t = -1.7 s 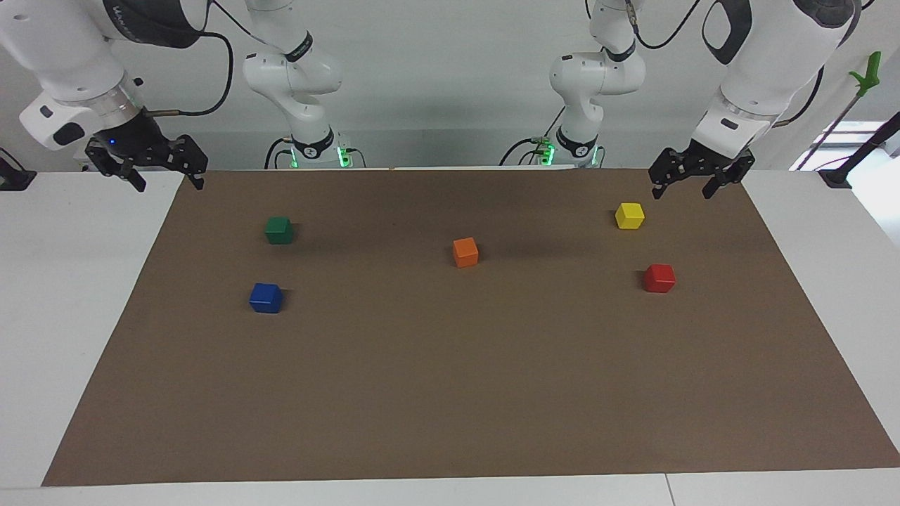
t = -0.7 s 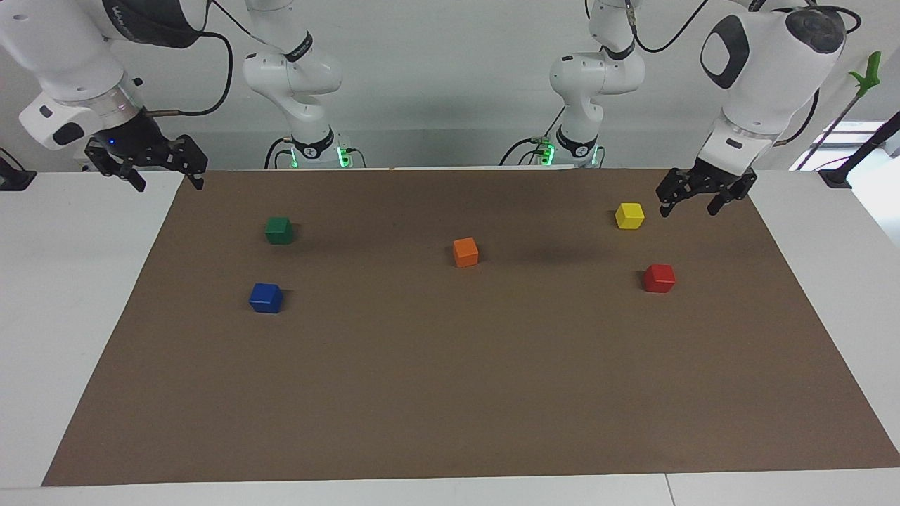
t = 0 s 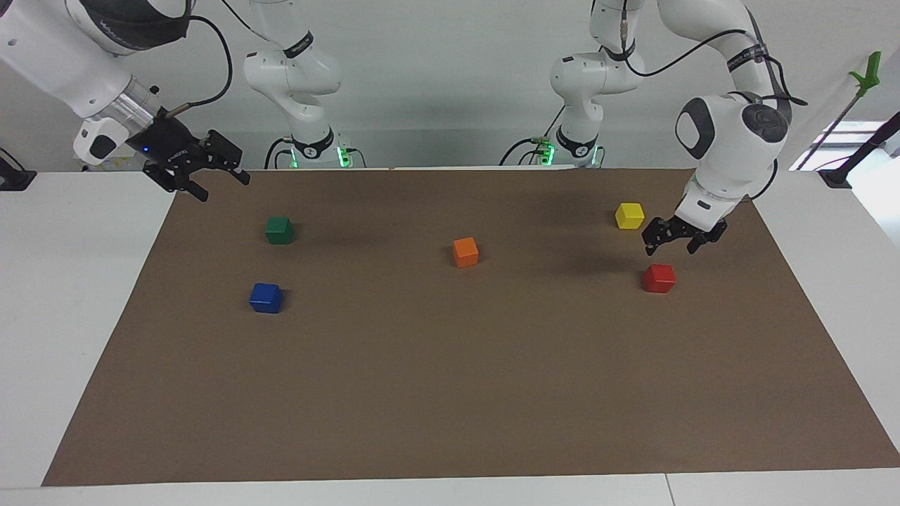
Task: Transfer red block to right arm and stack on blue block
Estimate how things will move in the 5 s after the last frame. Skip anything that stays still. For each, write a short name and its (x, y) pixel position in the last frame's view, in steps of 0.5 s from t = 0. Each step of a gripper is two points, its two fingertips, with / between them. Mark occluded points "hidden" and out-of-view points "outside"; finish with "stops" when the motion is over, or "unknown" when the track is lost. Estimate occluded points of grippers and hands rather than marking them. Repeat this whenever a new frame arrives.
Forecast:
red block: (660, 278) (660, 278) (660, 278) (660, 278) (665, 278) (660, 262) (614, 221) (573, 191) (545, 169) (530, 158) (522, 155)
robot's left gripper: (651, 254)/(690, 252) (651, 270)/(688, 268) (647, 270)/(684, 270) (645, 275)/(681, 274) (653, 280)/(674, 279) (659, 268)/(676, 259) (608, 229)/(615, 212) (568, 197)/(569, 176) (546, 181)/(546, 159) (529, 167)/(530, 146) (521, 165)/(523, 144)
robot's right gripper: (207, 197)/(246, 181) (233, 193)/(255, 165) (278, 207)/(282, 171) (321, 192)/(308, 154) (368, 174)/(343, 138) (392, 180)/(358, 151) (426, 189)/(394, 161) (459, 209)/(435, 177) (492, 208)/(470, 174) (516, 194)/(491, 158) (531, 187)/(505, 150)

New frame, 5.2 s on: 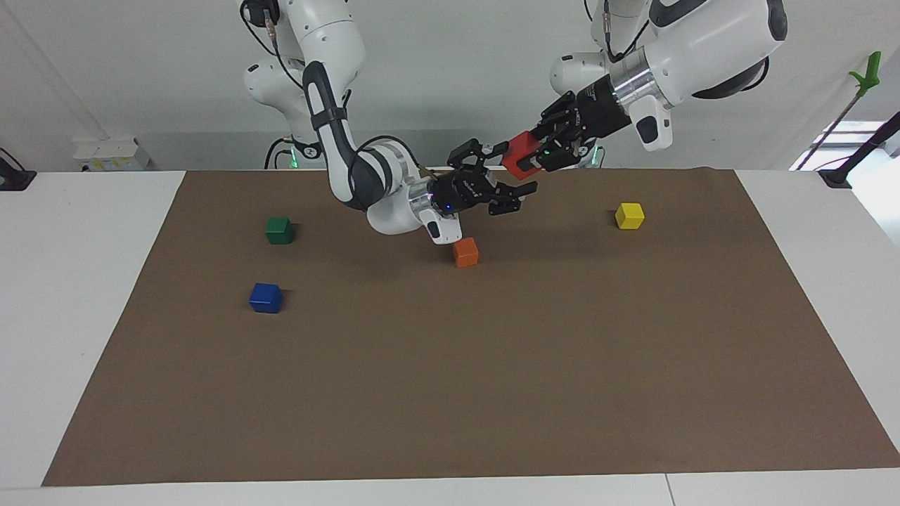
red block: (522, 155) (523, 156) (523, 156) (523, 156) (519, 160) (483, 149) (460, 151) (420, 166) (382, 184) (338, 215) (295, 237)
robot's left gripper: (521, 166)/(523, 144) (521, 166)/(523, 145) (524, 167)/(525, 146) (523, 166)/(525, 144) (526, 170)/(529, 133) (527, 170)/(529, 134) (545, 188)/(550, 155) (597, 215)/(616, 192) (637, 215)/(670, 199) (668, 210)/(713, 201) (671, 207)/(718, 200)
robot's right gripper: (535, 184)/(508, 146) (539, 176)/(517, 146) (539, 169)/(523, 148) (539, 168)/(523, 147) (534, 173)/(518, 151) (502, 167)/(486, 144) (479, 162)/(465, 139) (431, 185)/(427, 164) (389, 201)/(396, 181) (339, 232)/(357, 216) (289, 253)/(314, 243)

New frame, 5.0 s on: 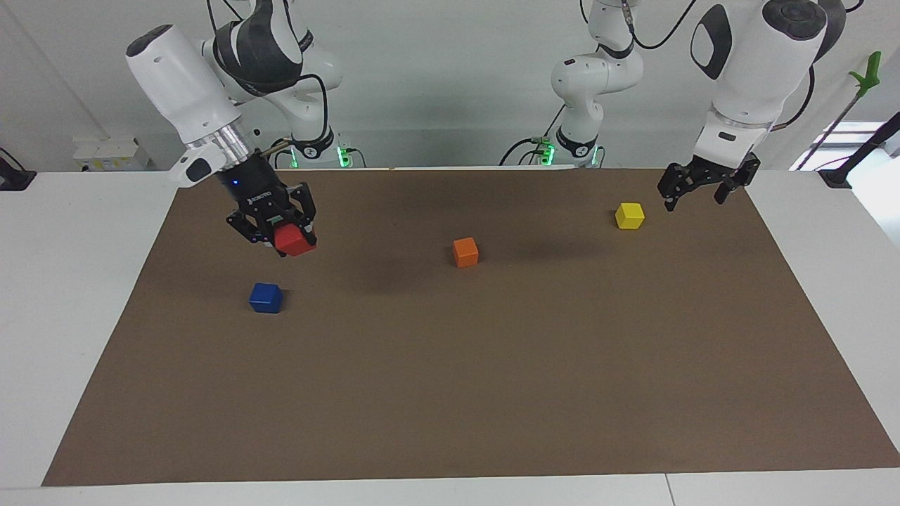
red block: (294, 238) (266, 246) (255, 258) (255, 276) (255, 291) stops
robot's right gripper: (288, 253)/(313, 243) (253, 261)/(281, 255) (246, 274)/(274, 270) (240, 290)/(267, 286) (245, 304)/(270, 303) (248, 307)/(273, 306) (248, 305)/(272, 305) stops

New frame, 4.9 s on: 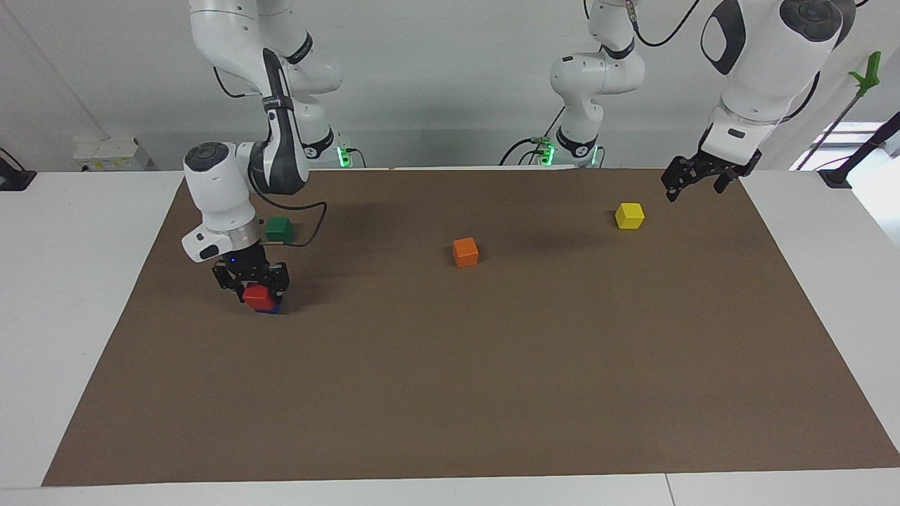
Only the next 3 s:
robot's left gripper: (673, 197)/(717, 189) (664, 198)/(708, 191) (656, 198)/(699, 192) stops
robot's right gripper: (245, 300)/(277, 302) (239, 299)/(278, 301) (220, 277)/(263, 279) (182, 222)/(233, 221) (179, 198)/(230, 194) (152, 188)/(205, 188) (155, 193)/(207, 193)

